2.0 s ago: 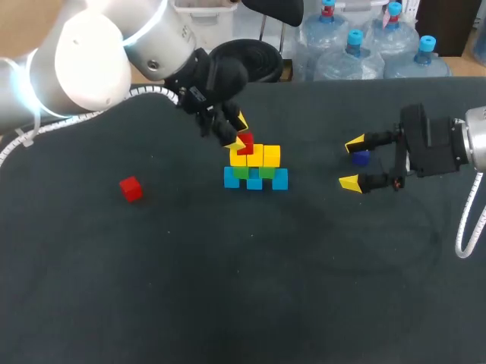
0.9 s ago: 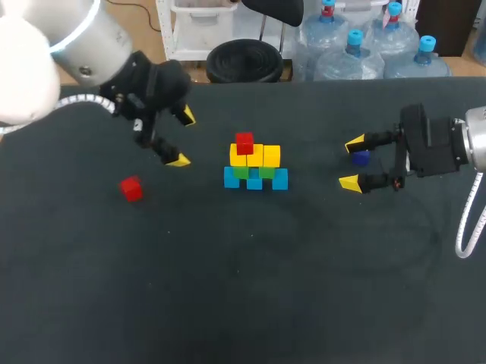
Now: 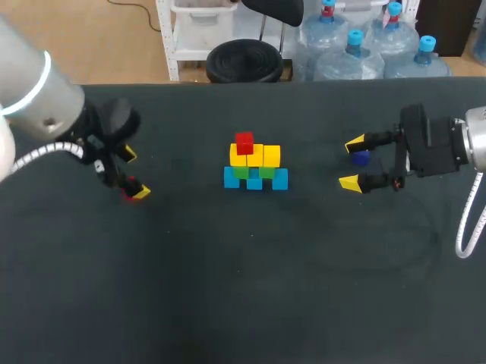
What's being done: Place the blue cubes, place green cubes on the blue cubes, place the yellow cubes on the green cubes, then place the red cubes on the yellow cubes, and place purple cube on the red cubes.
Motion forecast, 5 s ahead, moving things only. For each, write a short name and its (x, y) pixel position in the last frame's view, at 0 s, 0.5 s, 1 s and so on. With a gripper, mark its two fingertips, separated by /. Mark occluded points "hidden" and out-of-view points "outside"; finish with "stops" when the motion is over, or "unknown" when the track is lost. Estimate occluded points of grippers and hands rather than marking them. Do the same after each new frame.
red cube: (131, 189) (131, 189) (131, 189) (131, 189) (136, 188) (158, 189) (193, 194) (212, 207) (234, 216) (254, 220) (274, 222)
robot's left gripper: (132, 158)/(144, 191) (117, 173)/(131, 205) (115, 169)/(130, 201) (120, 175)/(131, 198) (126, 183)/(131, 193) (150, 182)/(153, 194) (189, 186)/(191, 198) (205, 198)/(207, 211) (229, 209)/(230, 222) (254, 205)/(254, 218) (271, 214)/(270, 227)

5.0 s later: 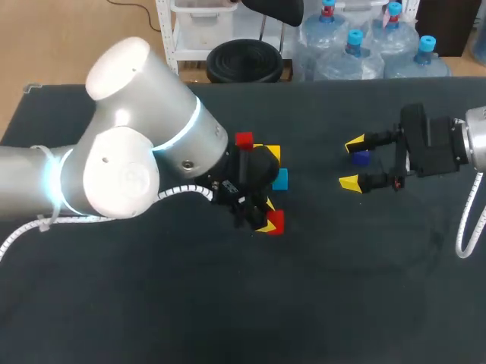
robot's left gripper: (271, 214)/(270, 227) (268, 199)/(268, 234) (243, 191)/(236, 232) (174, 187)/(172, 229) (139, 171)/(141, 213) (134, 176)/(134, 218) stops
robot's right gripper: (342, 182)/(348, 150) (342, 182)/(348, 150) (342, 182)/(348, 150) (342, 182)/(348, 150) (342, 182)/(348, 150) (342, 182)/(348, 150) (345, 177)/(352, 144) (340, 201)/(352, 163) (312, 230)/(326, 192) (287, 237)/(302, 198) (276, 239)/(292, 201)

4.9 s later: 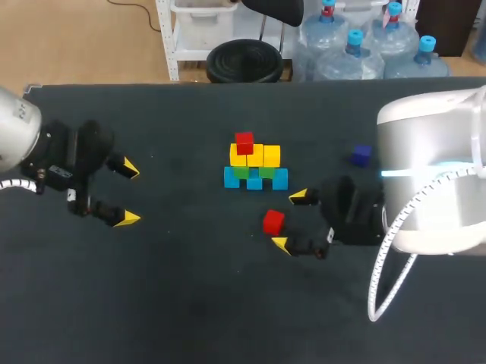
red cube: (273, 223) (273, 223) (273, 223) (276, 219) (290, 199) (293, 177) (285, 159) (277, 140) (267, 140) stops
robot's right gripper: (276, 240)/(292, 201) (274, 235)/(286, 205) (271, 230)/(278, 213) (272, 224)/(277, 211) (290, 206)/(290, 193) (301, 172)/(301, 160) (289, 153)/(290, 141) (277, 145)/(277, 134) (266, 144)/(266, 133) stops

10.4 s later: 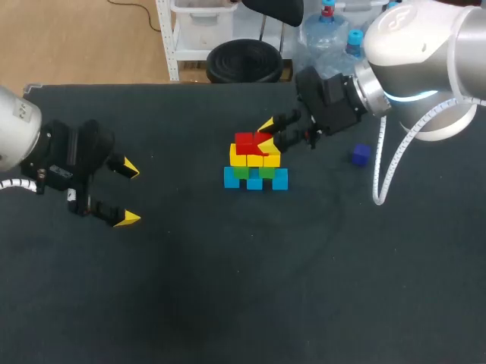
robot's right gripper: (261, 148)/(261, 135) (262, 149)/(263, 129) (281, 140)/(282, 115) (301, 135)/(302, 133) (291, 141)/(291, 140) (275, 139)/(275, 139) (273, 138)/(273, 138) (273, 137)/(273, 137) (271, 136)/(271, 136) (282, 136)/(282, 136) (320, 138)/(321, 137)

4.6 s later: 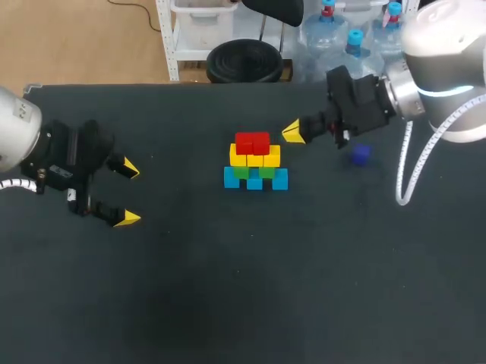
purple cube: (361, 155) (361, 155) (361, 155) (361, 155) (361, 155) (361, 155) (360, 153) (342, 125) (315, 98) (283, 105) (269, 117)
robot's right gripper: (287, 136)/(287, 136) (327, 143)/(327, 138) (350, 164)/(362, 140) (367, 164)/(378, 145) (366, 161)/(375, 146) (359, 157)/(366, 145) (359, 157)/(364, 148) (349, 128)/(351, 118) (315, 101)/(315, 89) (280, 106)/(281, 94) (266, 121)/(266, 109)

